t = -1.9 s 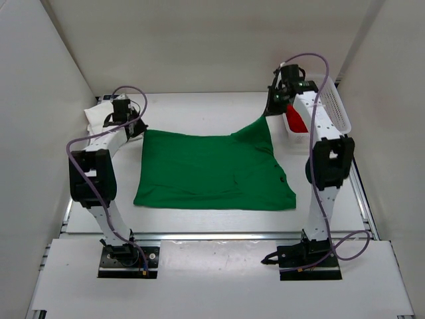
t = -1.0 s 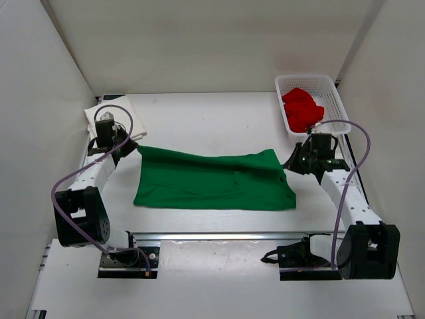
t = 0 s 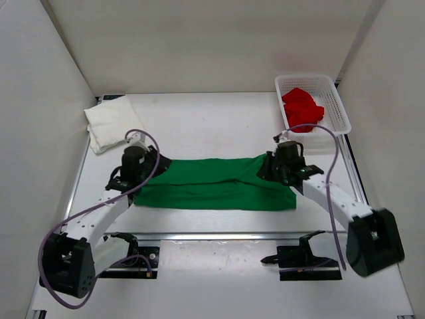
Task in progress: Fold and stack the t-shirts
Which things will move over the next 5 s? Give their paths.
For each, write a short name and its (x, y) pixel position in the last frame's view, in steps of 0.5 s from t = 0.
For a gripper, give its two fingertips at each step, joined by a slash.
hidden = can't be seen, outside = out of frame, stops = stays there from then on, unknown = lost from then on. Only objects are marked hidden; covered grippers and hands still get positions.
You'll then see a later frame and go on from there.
robot's left gripper: (167, 162)/(170, 160) (185, 181)/(188, 179) (184, 180)/(187, 179) (184, 179)/(188, 178) (188, 172)/(192, 171) (181, 163)/(184, 161) (169, 167)/(172, 164) stops
robot's right gripper: (258, 174)/(259, 174) (244, 167)/(250, 167) (247, 172)/(247, 172) (244, 200)/(247, 199) (272, 181)/(272, 181) (273, 156)/(278, 158) (272, 152)/(273, 152) (271, 153)/(274, 155) stops

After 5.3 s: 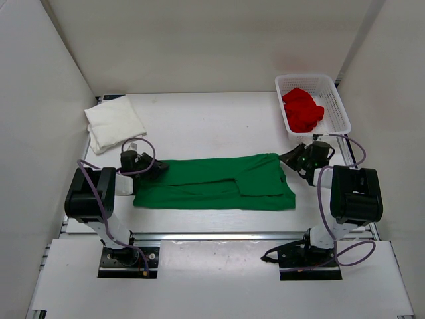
green t-shirt: (215, 183) (215, 183) (215, 183) (215, 183) (214, 183) (214, 182) (205, 166) (204, 152) (205, 152) (206, 153) (226, 162)
robot's left gripper: (166, 168)/(168, 165) (161, 169)/(163, 166) (178, 165)/(181, 163) (174, 169)/(176, 166) (172, 169)/(174, 166) (181, 166)/(184, 163) (177, 181)/(182, 179) (170, 190)/(176, 187) (165, 184)/(171, 182) (168, 188)/(174, 185) (178, 198)/(186, 197)
robot's right gripper: (279, 156)/(279, 156) (282, 160)/(283, 162) (275, 151)/(278, 154) (276, 154)/(276, 154) (280, 154)/(283, 157) (252, 171)/(252, 171) (227, 128)/(227, 128) (213, 146)/(218, 144) (191, 191)/(197, 190) (186, 184)/(186, 184) (250, 183)/(257, 185)

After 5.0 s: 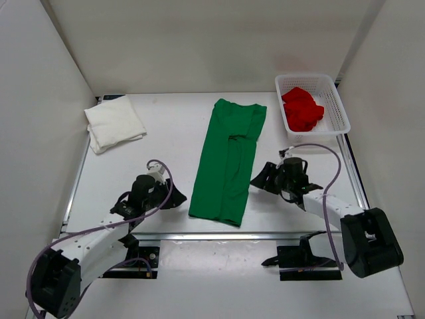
green t-shirt: (226, 162) (226, 162) (223, 162) (220, 161) (219, 161) (220, 164) (223, 167) (225, 156) (225, 149) stops
robot's left gripper: (178, 198)/(186, 197) (190, 207)/(194, 207) (190, 216)/(192, 216) (185, 212)/(200, 212) (187, 218)/(194, 219) (193, 223)/(194, 223) (191, 226)/(191, 226) (199, 177)/(199, 177) (200, 149)/(201, 148) (196, 151)/(201, 148) (207, 175)/(211, 174)
robot's right gripper: (250, 183)/(257, 185) (253, 155)/(258, 157) (238, 138)/(238, 139) (245, 172)/(251, 173) (243, 215)/(247, 216) (241, 220)/(241, 220) (244, 231)/(244, 231) (256, 180)/(256, 180) (255, 147)/(255, 147) (251, 142)/(255, 143) (226, 155)/(226, 155)

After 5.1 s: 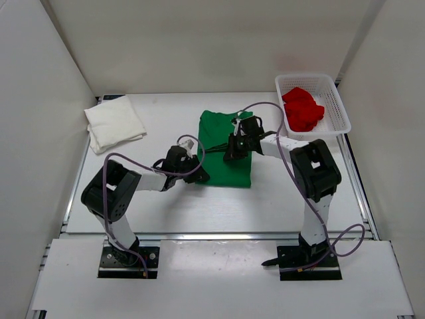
green t-shirt: (225, 149) (223, 153) (222, 154) (222, 154) (222, 154) (219, 164) (217, 169) (214, 156) (211, 147) stops
robot's left gripper: (207, 177)/(210, 176) (204, 183)/(208, 182) (192, 191)/(200, 189) (194, 189)/(202, 187) (199, 188)/(200, 188) (195, 218)/(195, 218) (185, 171)/(185, 171) (190, 146)/(190, 146) (177, 138)/(182, 133) (179, 144)/(187, 138) (182, 146)/(188, 142)
robot's right gripper: (223, 159)/(223, 159) (227, 141)/(227, 141) (247, 181)/(247, 181) (250, 177)/(254, 178) (247, 187)/(247, 187) (243, 219)/(243, 219) (248, 169)/(248, 169) (246, 140)/(246, 140) (241, 127)/(245, 128) (231, 131)/(236, 132) (227, 128)/(232, 129)

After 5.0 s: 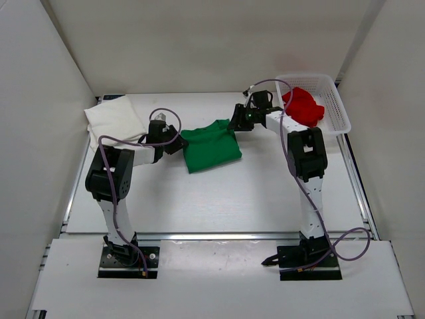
green t-shirt: (211, 147) (211, 156) (210, 177) (210, 192) (211, 201) (213, 210) (215, 212) (215, 213) (218, 198) (222, 172) (225, 154)
robot's left gripper: (182, 146)/(188, 142) (186, 142)/(187, 141) (188, 156)/(189, 156) (172, 193)/(182, 192) (171, 204)/(185, 199) (184, 175)/(186, 175) (184, 151)/(187, 150) (177, 181)/(186, 177) (194, 151)/(195, 150) (177, 144)/(192, 136) (193, 192)/(205, 188)
robot's right gripper: (227, 128)/(232, 129) (226, 128)/(226, 128) (233, 156)/(233, 156) (241, 211)/(241, 211) (241, 221)/(241, 221) (241, 250)/(242, 250) (244, 209)/(247, 208) (242, 185)/(247, 186) (238, 140)/(238, 141) (243, 139)/(247, 140) (259, 188)/(265, 190)

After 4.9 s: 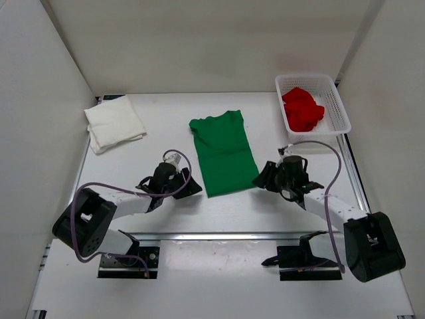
green t-shirt: (225, 154) (225, 154) (225, 154) (225, 159) (224, 164) (224, 168) (221, 162) (223, 148) (223, 145) (223, 145) (221, 155)
robot's left gripper: (192, 191)/(202, 188) (203, 191)/(212, 188) (210, 190)/(210, 190) (190, 198)/(200, 194) (196, 204)/(203, 201) (198, 210)/(198, 210) (193, 166)/(193, 166) (197, 129)/(197, 129) (192, 123)/(197, 119) (206, 152)/(210, 149) (195, 167)/(205, 161)
robot's right gripper: (253, 181)/(258, 183) (258, 185)/(261, 187) (258, 183)/(258, 183) (253, 202)/(253, 202) (252, 202)/(252, 202) (247, 211)/(247, 211) (249, 165)/(249, 165) (247, 123)/(247, 123) (247, 122)/(248, 122) (242, 143)/(242, 143) (236, 136)/(237, 136)

